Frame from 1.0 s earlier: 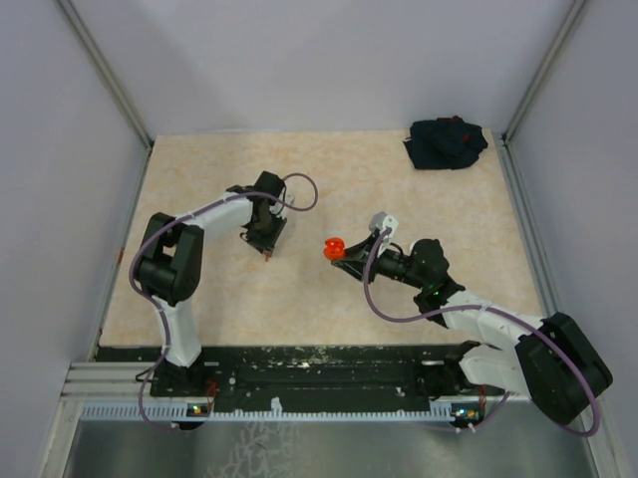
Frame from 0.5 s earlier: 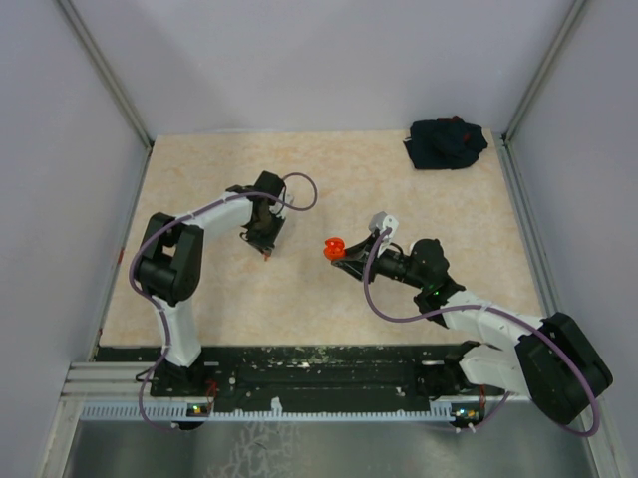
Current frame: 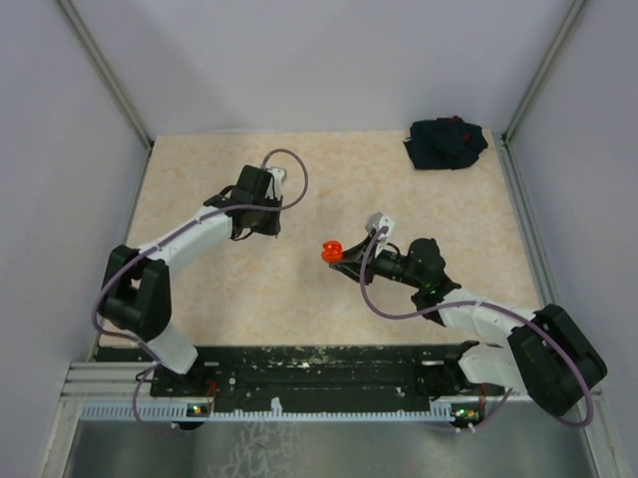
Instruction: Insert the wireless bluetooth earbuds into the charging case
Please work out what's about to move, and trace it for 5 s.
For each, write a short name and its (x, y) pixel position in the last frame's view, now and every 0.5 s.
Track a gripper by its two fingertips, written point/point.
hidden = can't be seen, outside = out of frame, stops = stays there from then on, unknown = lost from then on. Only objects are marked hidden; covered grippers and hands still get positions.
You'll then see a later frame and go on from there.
orange charging case: (332, 251) (334, 244) (337, 235) (341, 228) (343, 227) (343, 227) (343, 227) (343, 227) (340, 230) (335, 238) (330, 245)
orange earbud: (276, 235) hidden (320, 220) (333, 223) (337, 225) (338, 226) hidden hidden hidden hidden hidden
robot's left gripper: (276, 229)/(279, 230) (301, 216)/(305, 217) (317, 211)/(320, 213) (328, 217)/(331, 219) (335, 220)/(338, 222) (336, 220)/(339, 222) (338, 223)/(342, 226) (332, 219)/(344, 227) (332, 221)/(347, 231) (312, 204)/(335, 221) (320, 223)/(335, 247)
robot's right gripper: (331, 260)/(333, 256) (332, 254)/(335, 249) (334, 243)/(337, 238) (338, 235)/(341, 230) (339, 233)/(342, 228) (339, 233)/(342, 228) (338, 234)/(342, 229) (338, 234)/(342, 229) (337, 235)/(340, 231) (333, 245)/(336, 239) (327, 253)/(329, 248)

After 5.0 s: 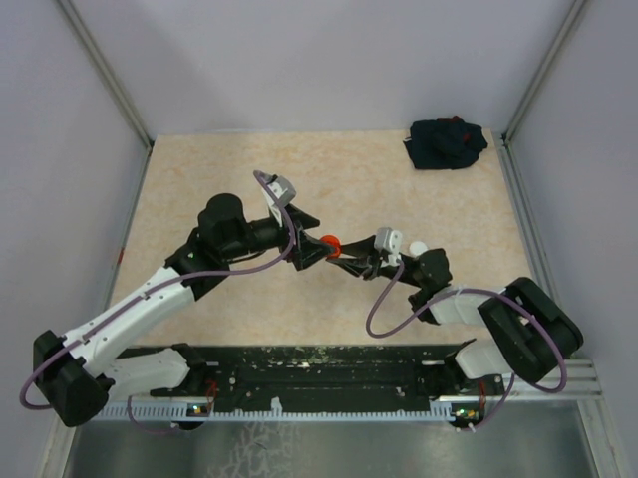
orange charging case: (330, 246) (328, 249) (330, 251) (330, 242) (365, 245) (397, 248) (401, 252) stops
robot's left gripper: (320, 223)/(335, 247) (328, 236)/(338, 258) (330, 241)/(336, 259) (304, 221)/(322, 239) (248, 223)/(280, 237) (231, 231)/(265, 242) (226, 230)/(259, 240) (221, 228)/(254, 237) (205, 226)/(240, 233) (201, 234)/(235, 239) unknown
robot's right gripper: (327, 254)/(329, 248) (325, 258)/(326, 252) (327, 255)/(328, 250) (327, 247)/(328, 243) (363, 251)/(366, 251) (393, 254)/(397, 256) (398, 256)/(404, 258) (401, 254)/(417, 260) (415, 228)/(445, 234) (437, 231)/(472, 230) unknown

